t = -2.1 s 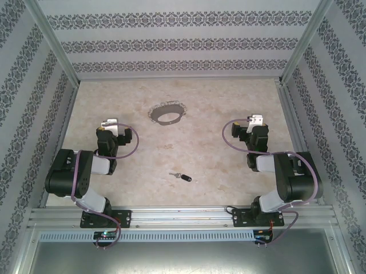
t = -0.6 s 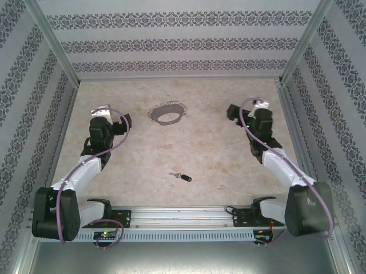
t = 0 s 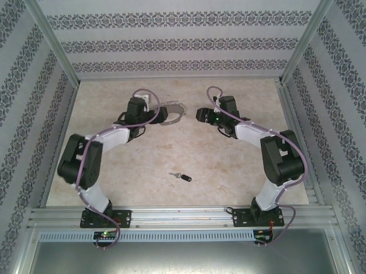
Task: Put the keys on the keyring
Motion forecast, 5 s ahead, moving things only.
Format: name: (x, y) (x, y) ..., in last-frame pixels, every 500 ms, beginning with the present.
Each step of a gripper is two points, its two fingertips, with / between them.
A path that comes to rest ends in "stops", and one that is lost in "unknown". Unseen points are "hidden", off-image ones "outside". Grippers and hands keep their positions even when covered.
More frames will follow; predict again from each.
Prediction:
grey metal plate with keyrings: (168, 112) (168, 112) (168, 116) (169, 120) (169, 127) (169, 134) (169, 139) stops
robot's left gripper: (147, 112)/(164, 111) (171, 112)/(187, 112) (175, 116)/(191, 116) (176, 123)/(192, 123) (175, 143)/(191, 145) (166, 132)/(183, 135) (148, 146)/(167, 149) stops
robot's right gripper: (199, 114)/(210, 116) (213, 119)/(224, 124) (214, 120)/(225, 126) (214, 121)/(226, 127) (208, 130)/(220, 134) (193, 145)/(204, 147) (184, 150)/(194, 150) (178, 143)/(188, 144) (177, 139)/(186, 140) (179, 143)/(186, 143) (180, 144)/(186, 143)

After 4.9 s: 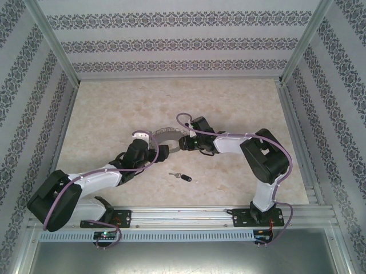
grey metal plate with keyrings: (169, 139) (169, 139) (169, 139) (169, 139) (169, 139) (170, 139) (177, 140) (177, 138) (162, 137) (163, 146) (164, 148)
robot's left gripper: (148, 147)/(166, 147) (148, 147)/(166, 147) (148, 147)/(166, 147) (148, 147)/(166, 147) (148, 147)/(166, 147) (151, 133)/(168, 134) (160, 115)/(176, 121) (160, 123)/(175, 128) (149, 121)/(166, 125) (149, 126)/(166, 129) (150, 126)/(166, 129)
robot's right gripper: (181, 144)/(187, 143) (183, 144)/(187, 142) (183, 143)/(187, 142) (183, 142)/(186, 141) (183, 142)/(184, 142) (184, 136)/(185, 136) (184, 128)/(184, 128) (183, 129)/(183, 128) (170, 122)/(170, 122) (181, 143)/(182, 143) (181, 146)/(183, 146)

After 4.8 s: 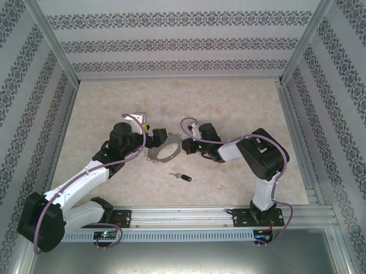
grey metal plate with keyrings: (164, 148) (164, 148) (164, 148) (165, 148) (165, 148) (165, 148) (170, 143) (179, 140) stops
robot's left gripper: (150, 126)/(166, 130) (150, 126)/(167, 129) (150, 126)/(166, 129) (150, 126)/(166, 129) (150, 126)/(166, 129) (150, 126)/(166, 129) (150, 126)/(166, 129) (150, 124)/(166, 127) (167, 121)/(174, 126) (175, 124)/(177, 126) (178, 125)/(181, 127)
robot's right gripper: (182, 144)/(182, 144) (182, 145)/(186, 144) (181, 148)/(185, 147) (180, 146)/(184, 145) (181, 146)/(184, 146) (183, 147)/(183, 147) (186, 133)/(186, 133) (187, 131)/(187, 131) (185, 127)/(185, 127) stops

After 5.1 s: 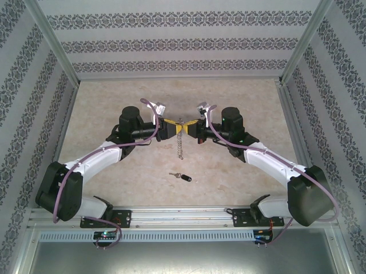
grey metal plate with keyrings: (180, 139) (180, 140) (184, 142) (187, 135) (186, 137) (185, 138) (184, 138) (185, 138) (188, 139) (185, 140) (182, 138)
robot's right gripper: (184, 126)/(184, 126) (183, 126)/(184, 126) (183, 126)/(186, 123) (200, 118)/(207, 115) (190, 127)/(195, 124) (182, 125)/(187, 122) (187, 119)/(188, 117) (189, 124)/(190, 122) (189, 128)/(191, 125) (198, 129)/(200, 126) (193, 132)/(195, 129)

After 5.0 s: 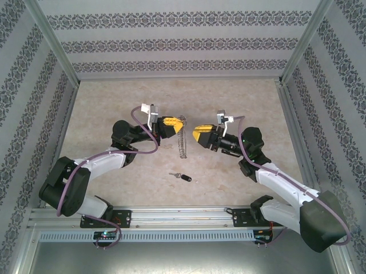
robot's left gripper: (182, 123)/(182, 124) (182, 124)/(182, 124) (182, 123)/(182, 124) (177, 122)/(177, 123) (169, 121)/(169, 121) (168, 122)/(168, 122) (178, 125)/(178, 125) (180, 125)/(180, 125) stops
robot's right gripper: (193, 132)/(195, 129) (190, 129)/(192, 126) (189, 128)/(191, 125) (193, 130)/(195, 127) (190, 150)/(194, 148) (192, 146)/(197, 144) (193, 128)/(195, 124) (186, 133)/(187, 129) (184, 131)/(185, 127) (183, 128)/(184, 126) (184, 125)/(186, 120)

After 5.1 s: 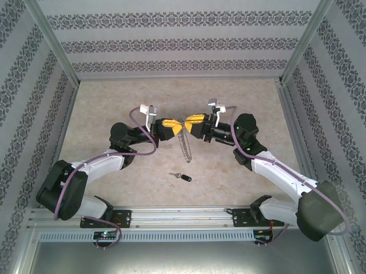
grey metal plate with keyrings: (184, 141) (184, 139) (183, 141) (182, 141) (182, 142) (183, 142) (182, 141) (183, 141) (178, 141) (171, 141) (170, 144)
robot's left gripper: (181, 126)/(181, 126) (181, 126)/(181, 126) (182, 126)/(182, 126) (182, 123)/(183, 127) (183, 123)/(183, 127) (183, 124)/(184, 128) (185, 126)/(185, 127) (184, 127)/(184, 128) (179, 129)/(179, 129) (169, 128)/(169, 128) (167, 134)/(167, 134)
robot's right gripper: (185, 123)/(187, 120) (185, 125)/(186, 121) (185, 124)/(185, 124) (185, 126)/(185, 126) (186, 126)/(186, 126) (186, 126)/(186, 126) (187, 125)/(187, 125) (189, 125)/(192, 120) (193, 146)/(200, 143) (189, 171)/(195, 168) (180, 175)/(185, 171)

